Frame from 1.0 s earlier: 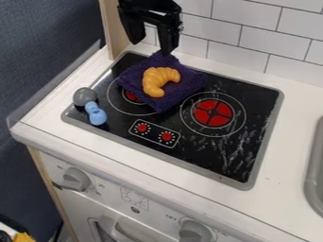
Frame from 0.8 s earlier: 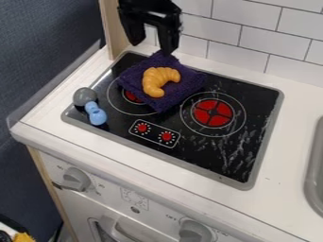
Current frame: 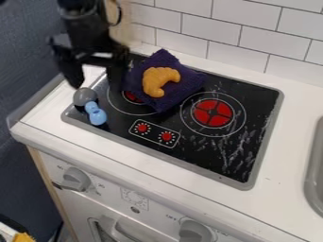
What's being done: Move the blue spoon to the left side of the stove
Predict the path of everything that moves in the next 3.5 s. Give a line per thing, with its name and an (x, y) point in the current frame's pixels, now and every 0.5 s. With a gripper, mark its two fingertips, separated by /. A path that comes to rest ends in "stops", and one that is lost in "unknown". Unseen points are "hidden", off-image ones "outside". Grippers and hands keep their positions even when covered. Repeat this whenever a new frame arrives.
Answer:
blue and gray spoon: (89, 105) (89, 105) (91, 105) (86, 97) (118, 84) (163, 90) (180, 109) (197, 128)
black robot gripper: (77, 86)/(115, 91) (81, 115)/(113, 119) (81, 115)/(110, 119) (78, 107)/(97, 109) (110, 93)/(129, 96) (153, 98)/(176, 104) (168, 115)/(197, 126) (184, 132)/(217, 147)

